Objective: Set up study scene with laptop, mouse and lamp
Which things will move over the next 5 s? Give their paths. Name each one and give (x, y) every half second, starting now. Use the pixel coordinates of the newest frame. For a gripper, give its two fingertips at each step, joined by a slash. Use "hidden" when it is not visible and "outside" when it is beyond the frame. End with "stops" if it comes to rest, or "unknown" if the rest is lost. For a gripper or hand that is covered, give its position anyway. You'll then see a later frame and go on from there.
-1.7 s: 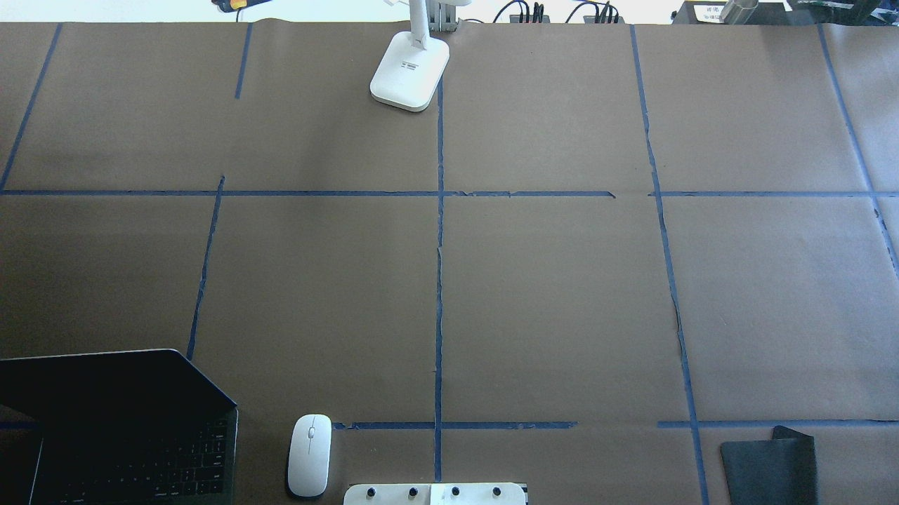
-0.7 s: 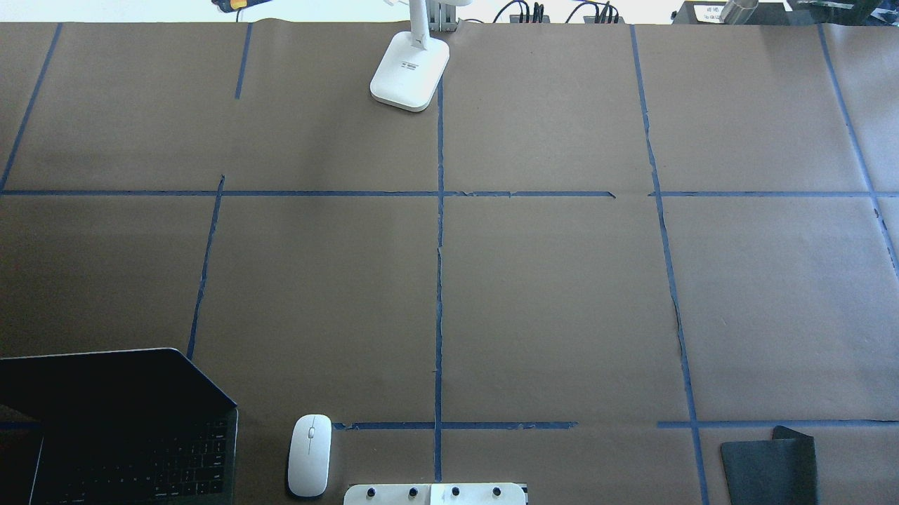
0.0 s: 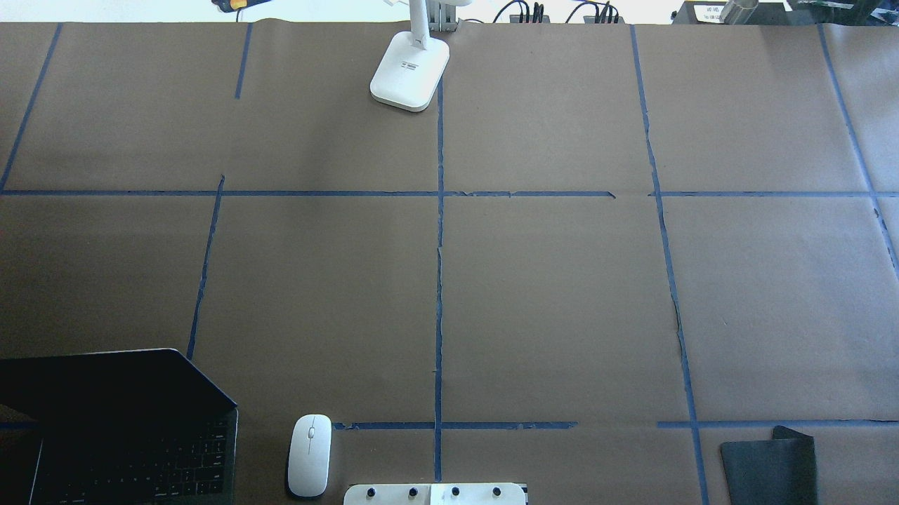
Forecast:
open grey laptop: (124, 443) (124, 443) (124, 443) (124, 443) (126, 442) (132, 438) (142, 419) (160, 358) (202, 288) (268, 216) (314, 173)
robot's left gripper: outside (25, 217)/(35, 260) (90, 274)/(88, 334) (82, 322)/(67, 386) (79, 356)/(68, 395) (90, 370)/(89, 373) (105, 345)/(104, 349) (129, 275)/(128, 278) (188, 206)/(187, 209) (271, 130)/(270, 133) (321, 88)/(321, 90)

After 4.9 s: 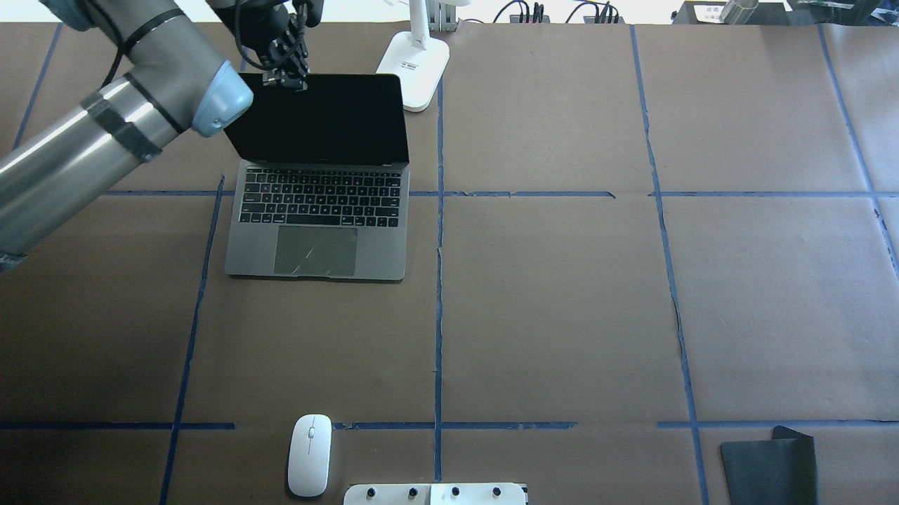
open grey laptop: (313, 175) (319, 164) (324, 153) stops
robot's left gripper: (313, 96)/(312, 98) (330, 73)/(329, 76) (325, 60)/(323, 79) (249, 54)/(246, 89) (123, 102)/(141, 138) outside outside outside stops
robot's right gripper: outside outside outside outside outside outside outside (863, 302)/outside (811, 365)/(866, 374) (797, 412)/(851, 420) (797, 443)/(849, 448)

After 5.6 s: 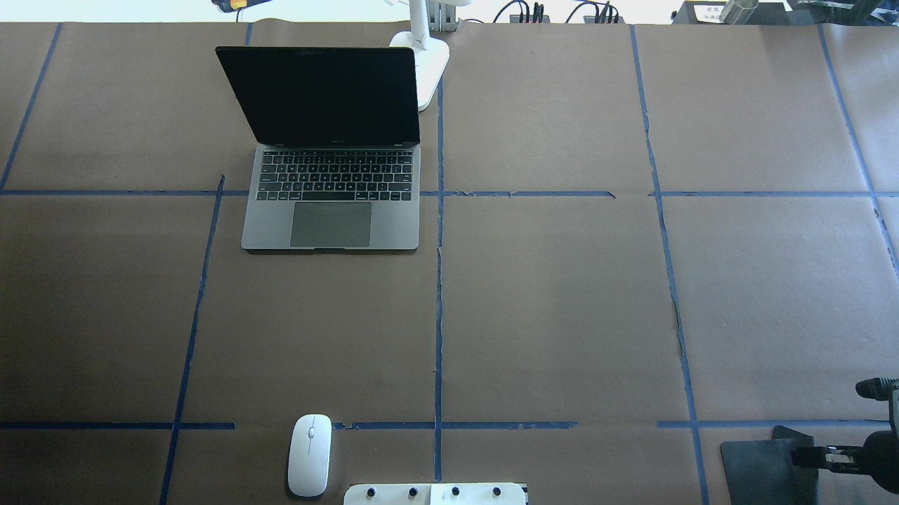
dark mouse pad: (771, 477) (770, 478) (758, 477) (711, 455) (635, 403) (542, 309) (481, 217) (471, 201) stops
robot's left gripper: outside outside outside outside outside outside outside outside outside outside/(40, 231) (112, 283)/(166, 292)
robot's right gripper: (794, 457)/(834, 460) (793, 462)/(822, 463) (800, 460)/(801, 460) (748, 430)/(748, 430) (666, 364)/(667, 364) (562, 269)/(563, 269) (508, 182)/(509, 182) (493, 164)/(498, 167) (531, 152)/(564, 165) (660, 136)/(707, 140) (835, 187)/(879, 176)

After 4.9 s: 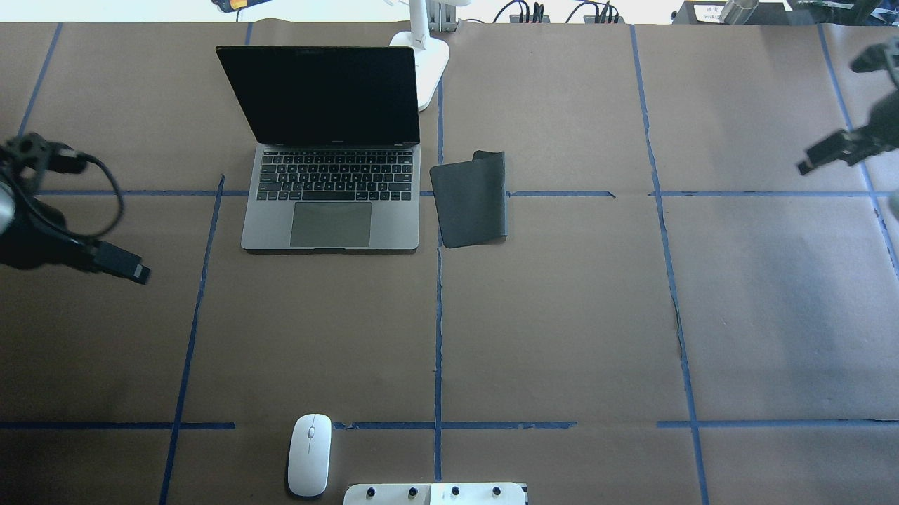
white computer mouse: (309, 454) (309, 454) (309, 454) (309, 454) (313, 454) (313, 441) (364, 367) (426, 278) (469, 219) (482, 209) (487, 205)
robot's left gripper: (91, 266)/(143, 276) (184, 344)/(241, 350) (255, 427)/(313, 432) (292, 449)/(347, 454) (293, 447)/(342, 452) (299, 433)/(336, 437) (351, 358)/(388, 362) (410, 270)/(446, 270) (456, 208)/(489, 206) (468, 196)/(500, 194) (462, 193)/(512, 192)
robot's right gripper: (802, 172)/(846, 164) outside outside outside outside outside outside stops

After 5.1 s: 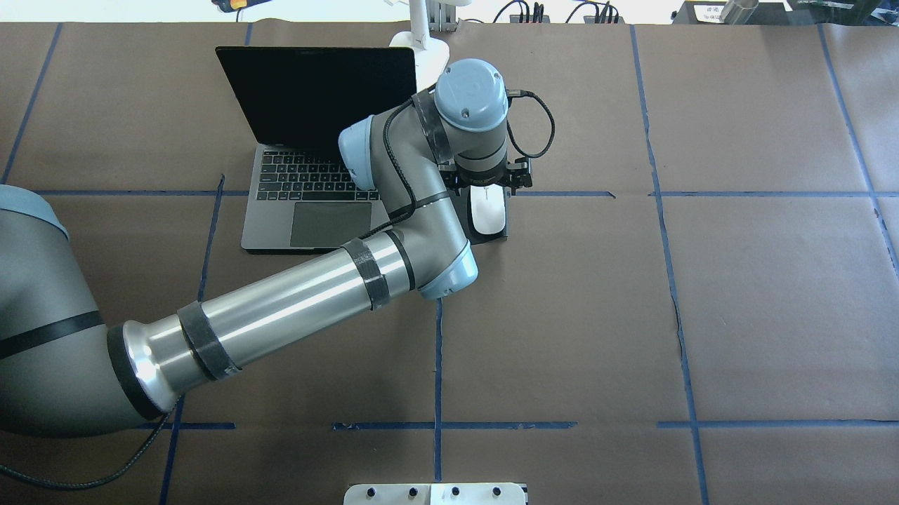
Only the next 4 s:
robot's left gripper: (462, 192)/(512, 190) (429, 198)/(481, 198) (315, 206)/(368, 218) (139, 185)/(190, 211) outside outside outside stops

